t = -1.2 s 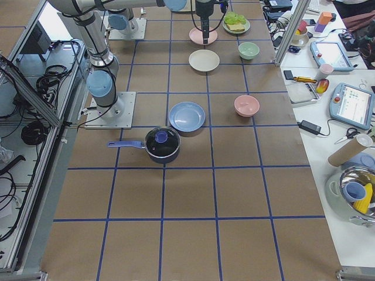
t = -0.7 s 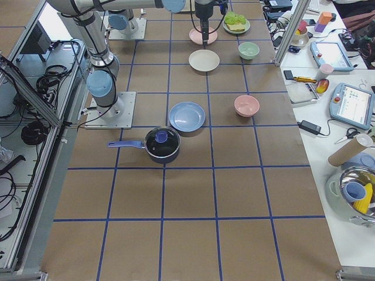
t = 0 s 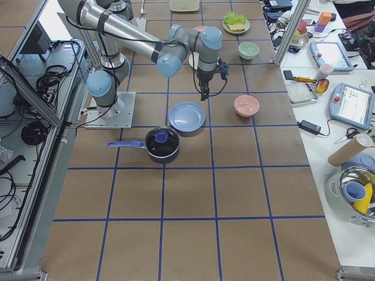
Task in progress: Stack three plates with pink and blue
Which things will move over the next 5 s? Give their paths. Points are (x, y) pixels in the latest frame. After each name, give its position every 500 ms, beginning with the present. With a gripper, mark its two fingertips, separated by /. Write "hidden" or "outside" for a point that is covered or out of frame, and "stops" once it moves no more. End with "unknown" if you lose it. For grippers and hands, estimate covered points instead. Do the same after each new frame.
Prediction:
blue plate: (187, 117) (187, 117) (187, 117) (187, 117) (187, 117) (187, 117) (187, 117) (188, 116) (191, 113) (194, 111) (197, 107)
pink plate: (203, 35) (203, 35) (203, 35) (203, 35) (203, 35) (203, 35) (203, 35) (204, 37) (204, 41) (205, 44) (206, 47)
left gripper: (203, 101)/(205, 98) (197, 118)/(200, 114) (192, 135)/(195, 130) (191, 139)/(194, 134) (191, 137)/(193, 134) (192, 136)/(193, 134) (192, 136)/(193, 134) (192, 136)/(194, 134) (195, 133)/(197, 132) (198, 131)/(200, 130) (201, 127)/(203, 125)
right gripper: outside outside outside outside (209, 35)/(207, 32) (209, 40)/(206, 36) (208, 45)/(205, 42) (208, 47)/(206, 45) (209, 50)/(207, 48) (210, 53)/(208, 52) (212, 54)/(210, 52)

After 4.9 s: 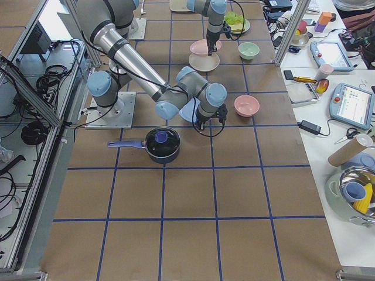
blue plate: (196, 109) (201, 101) (207, 92) (209, 83) (207, 73) (206, 63) (205, 58) stops
pink plate: (206, 47) hidden hidden hidden hidden hidden (204, 60) stops
left gripper: (200, 129)/(202, 128) (204, 119)/(206, 118) (209, 109)/(210, 108) (210, 98)/(211, 97) (207, 86)/(208, 84) (204, 73)/(205, 72) (201, 66)/(204, 65) (203, 67)/(206, 64) (212, 68)/(214, 63) (213, 63)/(215, 58) (210, 55)/(211, 51)
right gripper: (211, 55)/(209, 54) (214, 51)/(212, 49) (217, 47)/(214, 44) (218, 45)/(216, 42) outside outside outside outside outside outside outside

